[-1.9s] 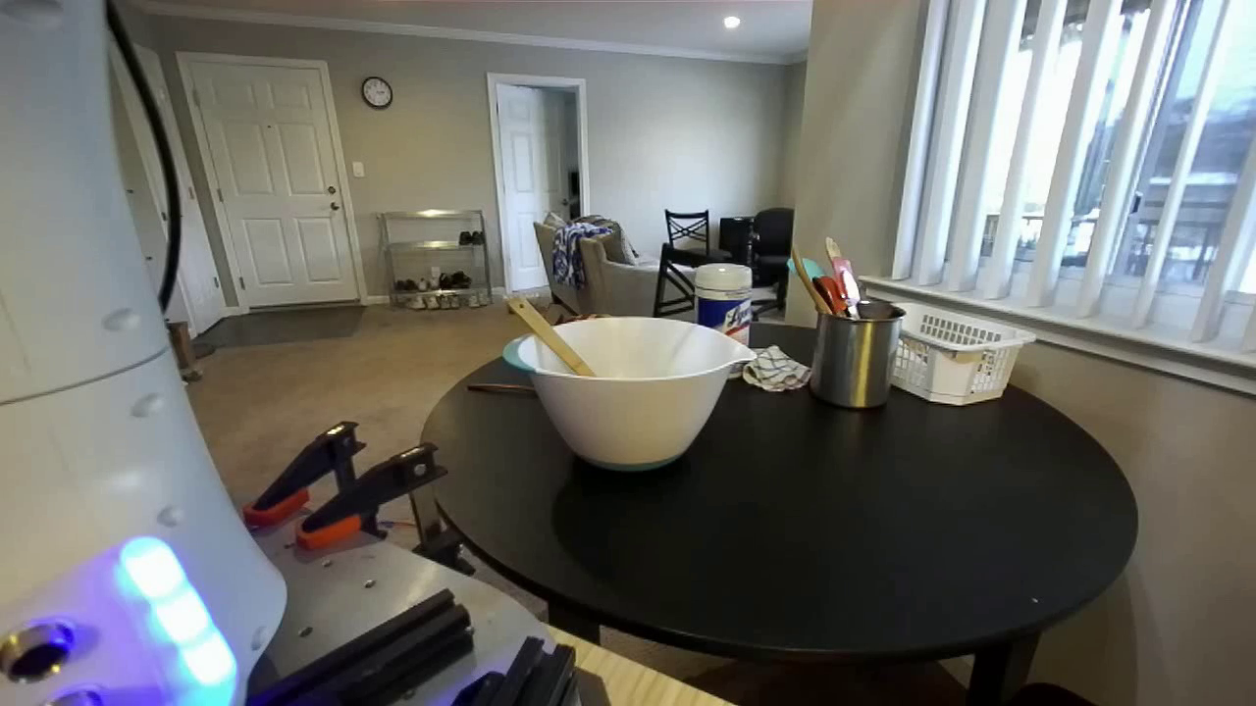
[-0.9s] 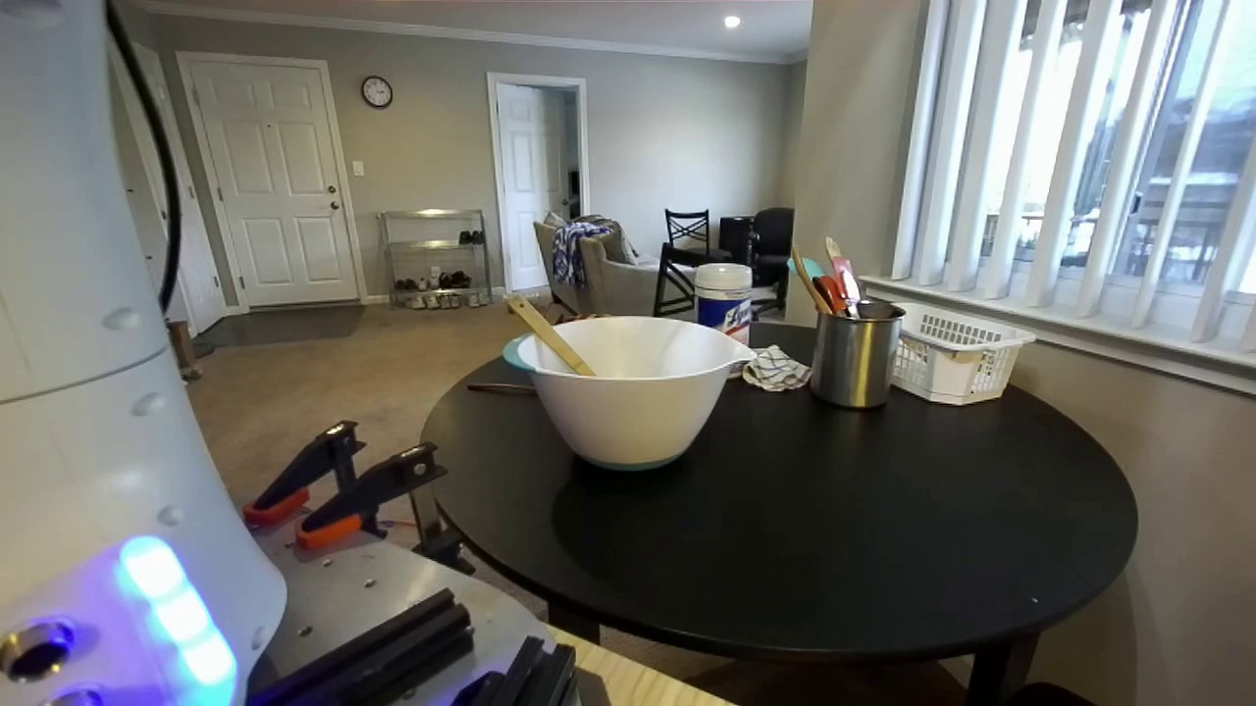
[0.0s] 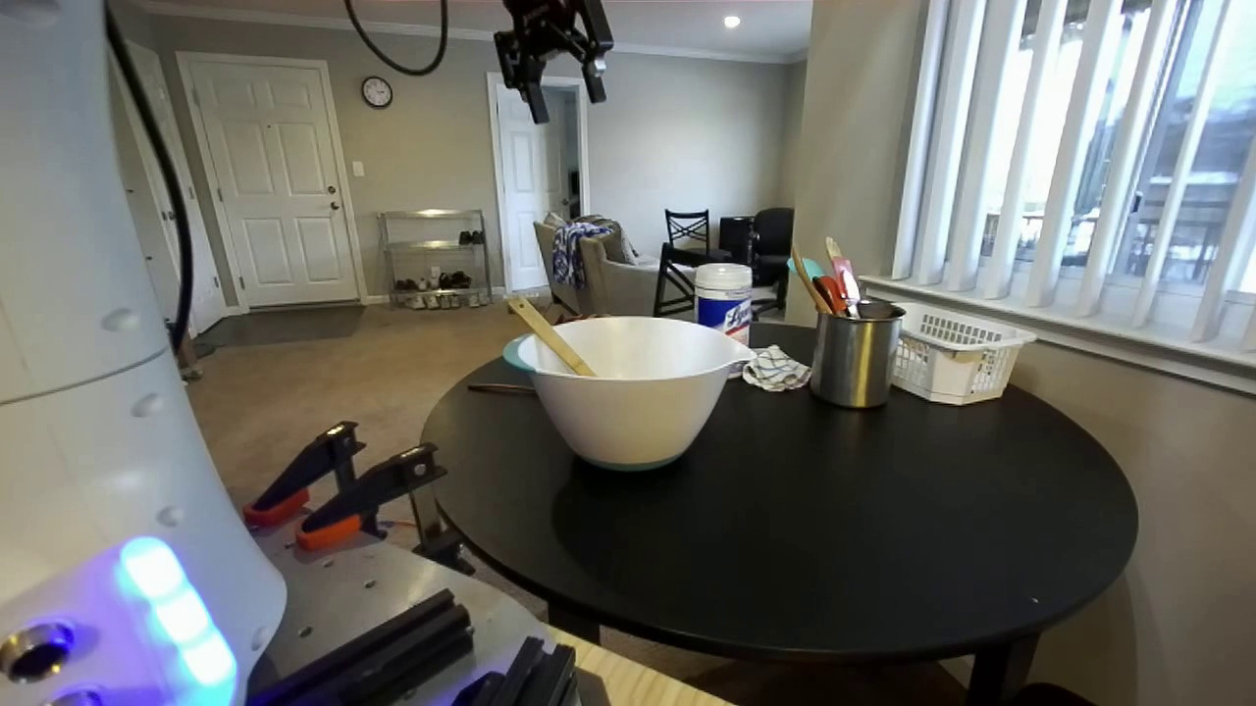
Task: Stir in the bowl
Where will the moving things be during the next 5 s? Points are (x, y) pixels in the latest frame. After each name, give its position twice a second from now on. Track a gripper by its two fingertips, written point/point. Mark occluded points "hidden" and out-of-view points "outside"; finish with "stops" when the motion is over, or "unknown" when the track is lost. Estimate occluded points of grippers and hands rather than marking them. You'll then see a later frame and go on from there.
gripper: (597, 104)/(546, 124) (597, 141)/(554, 156) (596, 143)/(553, 157) (568, 172)/(536, 183) (527, 216)/(513, 224) (545, 279)/(532, 286) (533, 300)/(520, 308) (534, 309)/(523, 325) (530, 311)/(519, 327) (533, 315)/(524, 328) (541, 319)/(537, 324)

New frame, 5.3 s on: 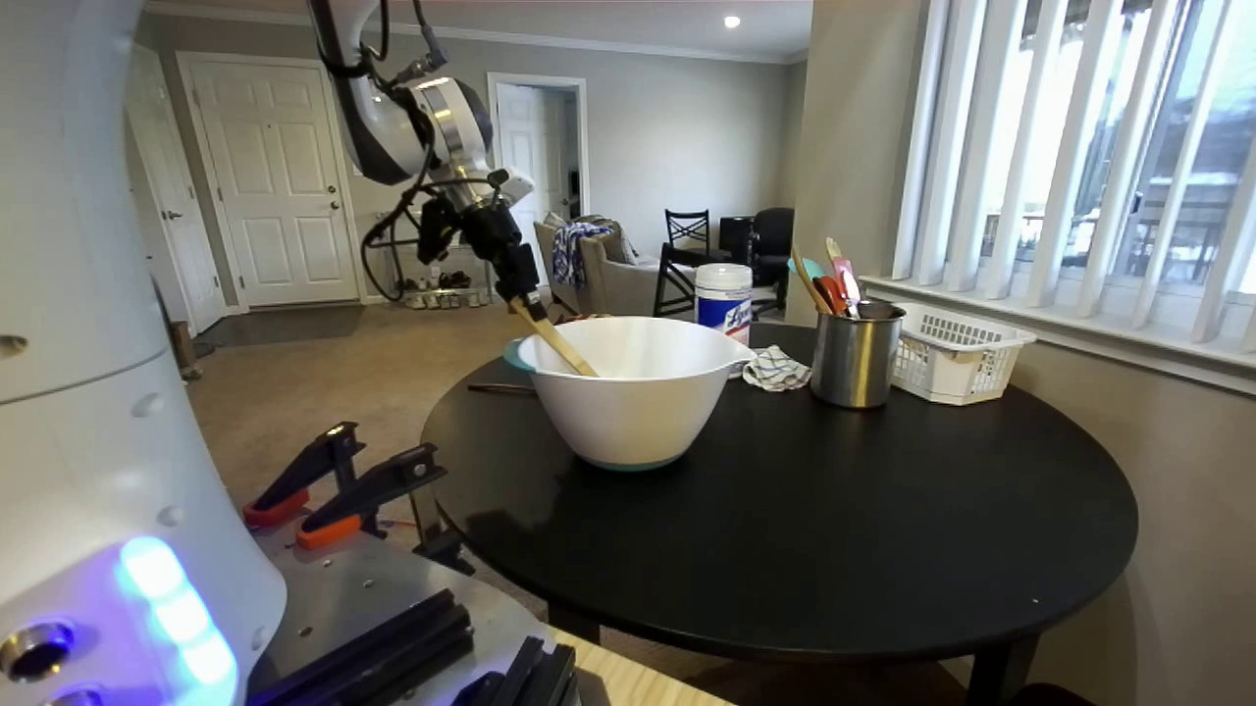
wooden spoon: (587, 371) (593, 354) (597, 329) (585, 327) (580, 340) (602, 344) (611, 345) (618, 345) (632, 344) (600, 348) (573, 346)
gripper: (542, 319)/(540, 322) (547, 310)/(545, 314) (564, 263)/(561, 267) (562, 258)/(560, 260) (569, 268)/(568, 268) (593, 268)/(592, 266) (605, 278)/(604, 274) (609, 280)/(606, 277) (625, 283)/(623, 282) (583, 285)/(580, 285) (544, 284)/(541, 284)

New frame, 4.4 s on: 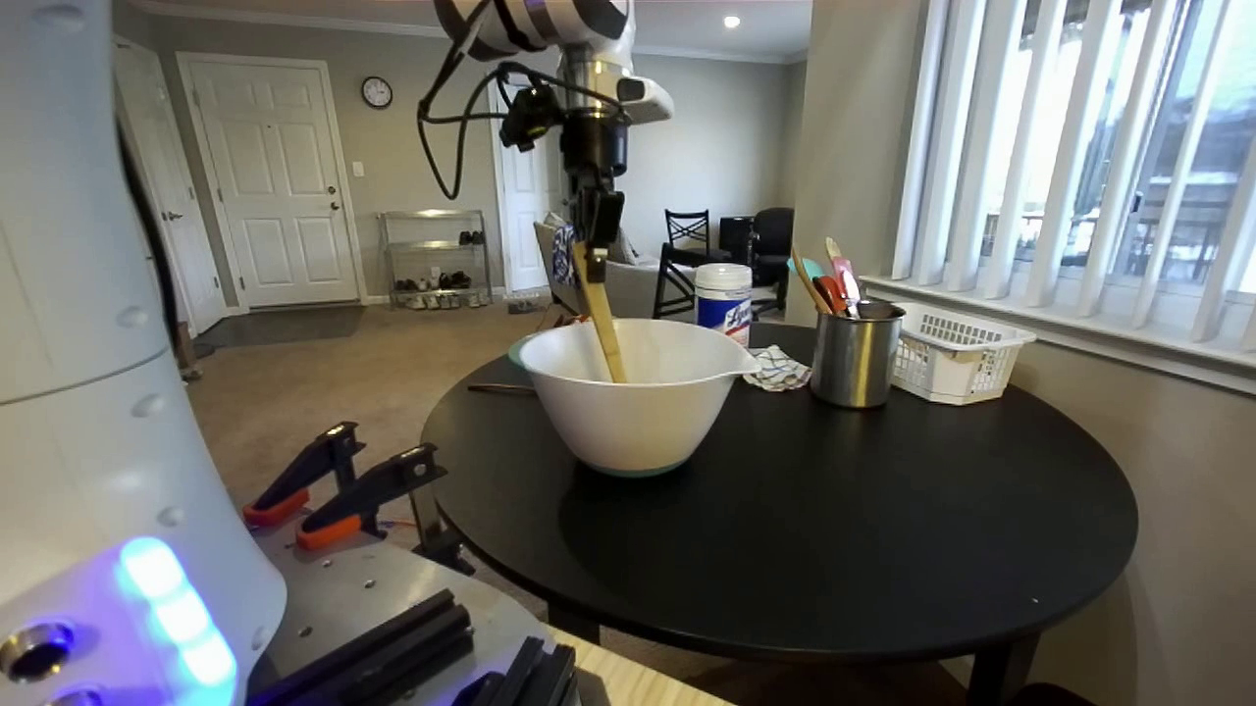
wooden spoon: (610, 347) (574, 347) (569, 342) (572, 344) (602, 356) (611, 363) (591, 361) (558, 351) (559, 351) (566, 351) (556, 343)
gripper: (597, 283)/(594, 283) (549, 286)/(545, 286) (536, 277)/(533, 276) (545, 287)/(542, 285) (570, 300)/(566, 299) (586, 306)/(580, 307) (561, 308)/(555, 308) (520, 296)/(514, 295) (525, 302)/(519, 302) (550, 303)/(542, 304) (541, 293)/(535, 294)

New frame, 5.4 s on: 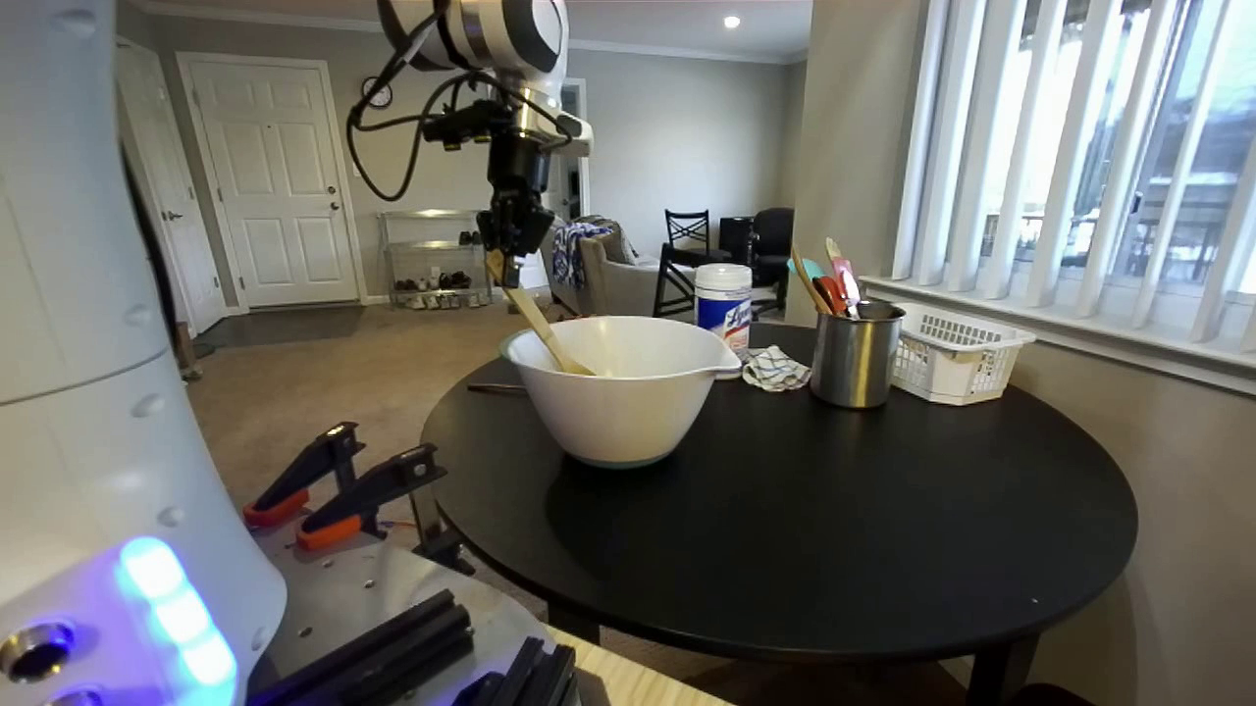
wooden spoon: (547, 337) (545, 335) (589, 324) (602, 319) (581, 331) (582, 349) (583, 349) (580, 343) (564, 335) (560, 329) (584, 338)
gripper: (510, 287)/(504, 287) (505, 289)/(500, 289) (562, 281)/(556, 282) (570, 262)/(565, 262) (547, 281)/(543, 280) (532, 298)/(528, 297) (538, 302)/(534, 303) (539, 293)/(534, 295) (527, 283)/(521, 284) (521, 269)/(515, 269) (546, 284)/(540, 285)

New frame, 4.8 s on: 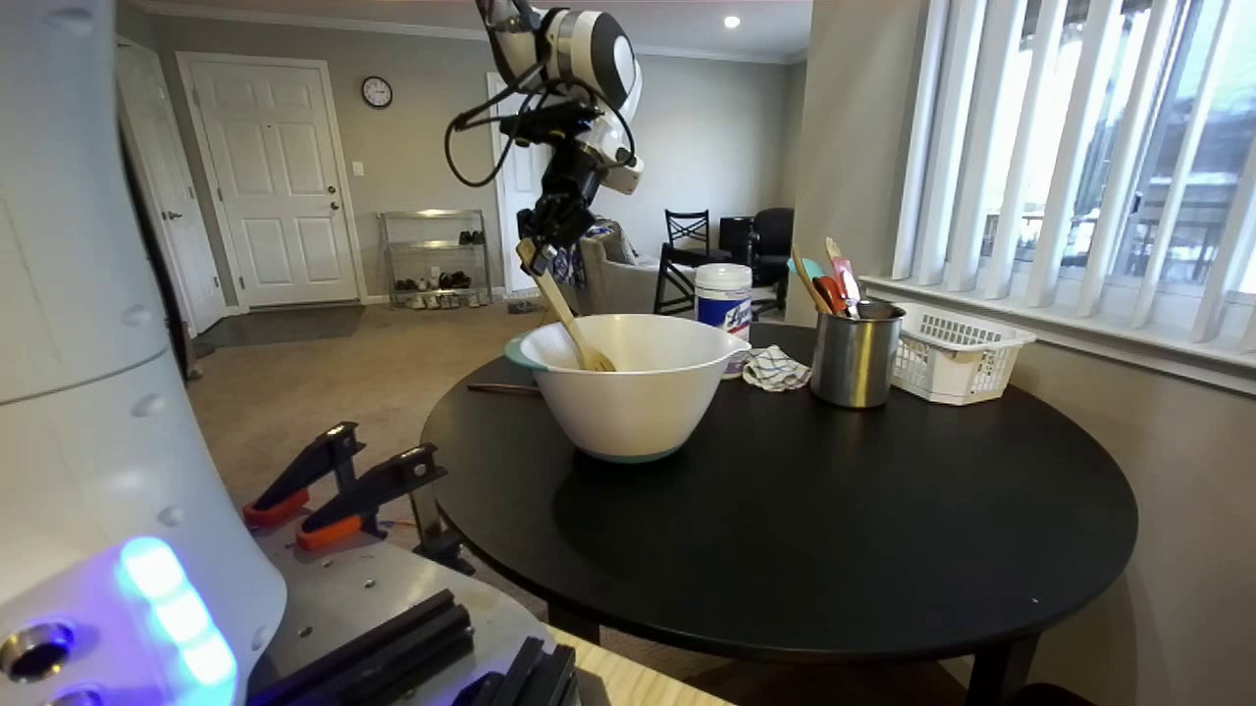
wooden spoon: (571, 328) (602, 353) (608, 359) (572, 344) (549, 333) (559, 332) (564, 331) (569, 330) (569, 329) (548, 325) (545, 329)
gripper: (535, 273)/(529, 273) (555, 303)/(551, 304) (553, 314)/(550, 316) (526, 291)/(521, 294) (514, 279)/(508, 280) (519, 277)/(513, 277) (538, 286)/(533, 287) (547, 285)/(542, 288) (525, 271)/(519, 274) (515, 265)/(508, 267) (494, 266)/(488, 267)

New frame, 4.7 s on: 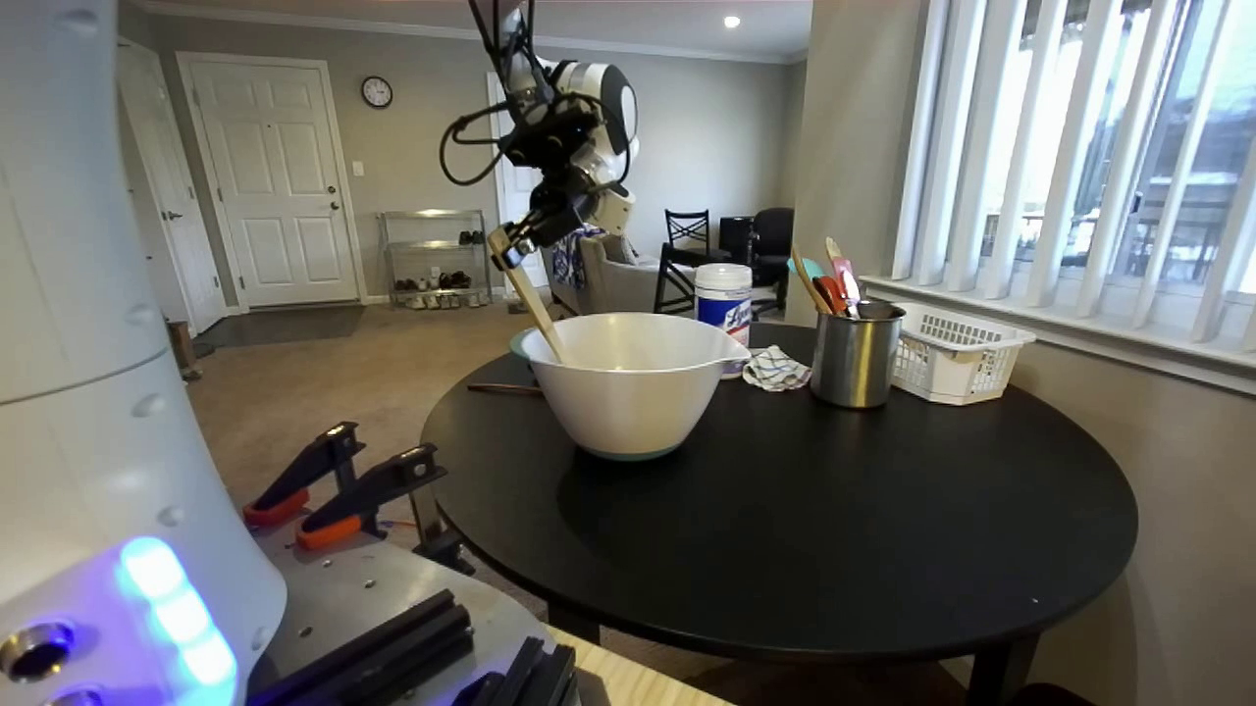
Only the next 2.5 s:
wooden spoon: (544, 322) (545, 335) (571, 334) (587, 332) (579, 345) (569, 371)
gripper: (508, 262)/(501, 264) (497, 279)/(492, 279) (526, 298)/(523, 299) (530, 291)/(529, 293) (524, 284)/(523, 288) (533, 277)/(532, 280)

